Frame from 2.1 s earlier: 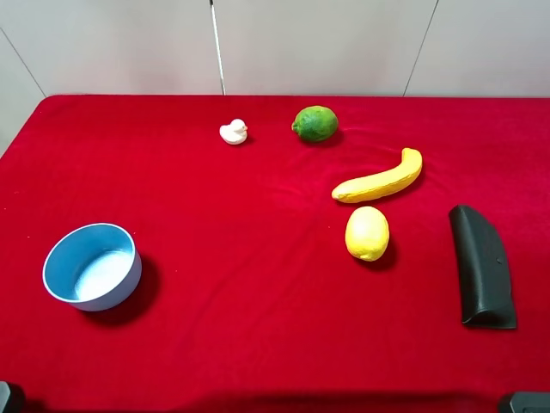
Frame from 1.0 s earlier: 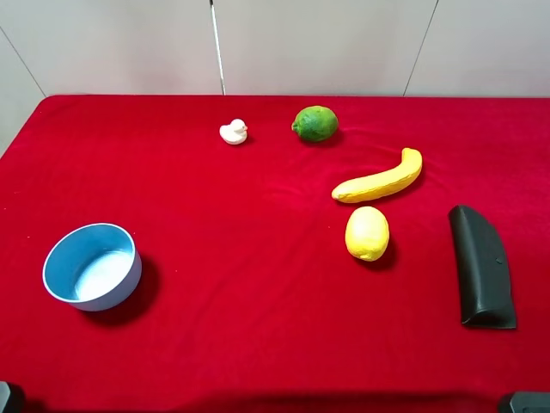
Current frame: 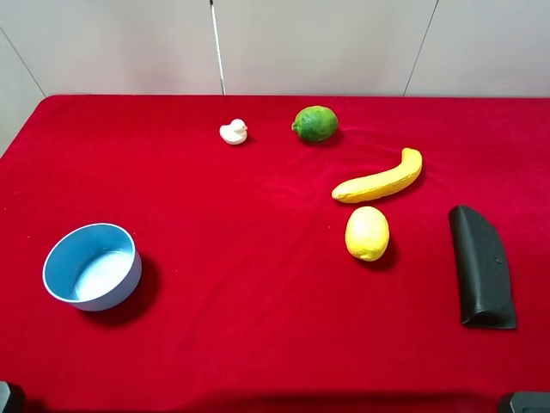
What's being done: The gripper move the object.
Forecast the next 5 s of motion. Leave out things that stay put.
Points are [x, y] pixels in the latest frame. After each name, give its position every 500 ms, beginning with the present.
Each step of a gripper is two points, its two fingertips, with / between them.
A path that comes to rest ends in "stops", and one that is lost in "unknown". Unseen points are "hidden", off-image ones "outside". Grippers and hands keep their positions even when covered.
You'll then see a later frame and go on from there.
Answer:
black robot gripper: outside outside outside outside [62, 132]/[69, 118] [118, 133]/[126, 121] [208, 109]/[217, 98] [269, 91]/[279, 80] [299, 98]/[307, 86] [327, 105]/[334, 92] [326, 120]/[334, 104]

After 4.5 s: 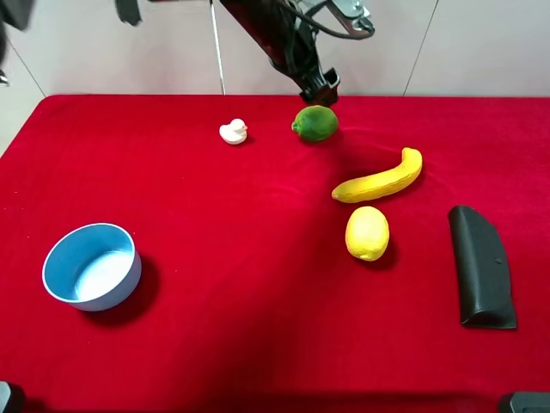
green lime: [315, 124] [315, 124] [315, 124] [315, 124] [317, 124] [318, 124] [314, 118] [307, 106] [299, 94] [281, 98] [261, 143]
black robot gripper: [327, 104]/[334, 91] [326, 120]/[334, 103] [325, 135]/[334, 116] [325, 146]/[333, 123] [326, 147]/[331, 125] [327, 145]/[329, 125] [324, 138]/[326, 118] [317, 125]/[320, 104] [311, 112]/[314, 90] [293, 115]/[296, 91] [272, 160]/[275, 136]

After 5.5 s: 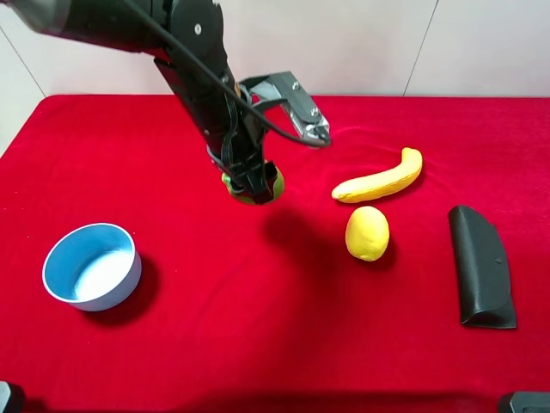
green lime: [254, 182] [237, 218] [227, 233] [226, 234] [226, 234] [227, 233] [226, 235] [223, 238] stops
black robot gripper: [266, 200]/[269, 176] [247, 237]/[251, 215] [235, 257]/[240, 234] [232, 263]/[236, 239] [232, 263]/[236, 239] [233, 263]/[238, 238] [235, 264]/[239, 239] [236, 265]/[240, 239] [231, 264]/[236, 238] [206, 251]/[212, 233] [164, 249]/[173, 237]

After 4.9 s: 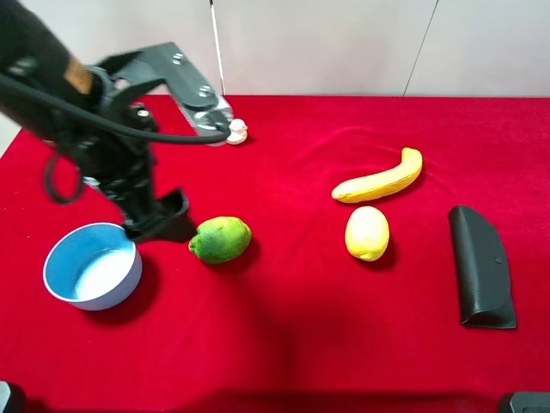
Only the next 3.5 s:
black robot gripper: [187, 241]/[194, 229] [93, 274]/[104, 262] [37, 337]/[52, 323] [14, 348]/[29, 330] outside outside outside outside

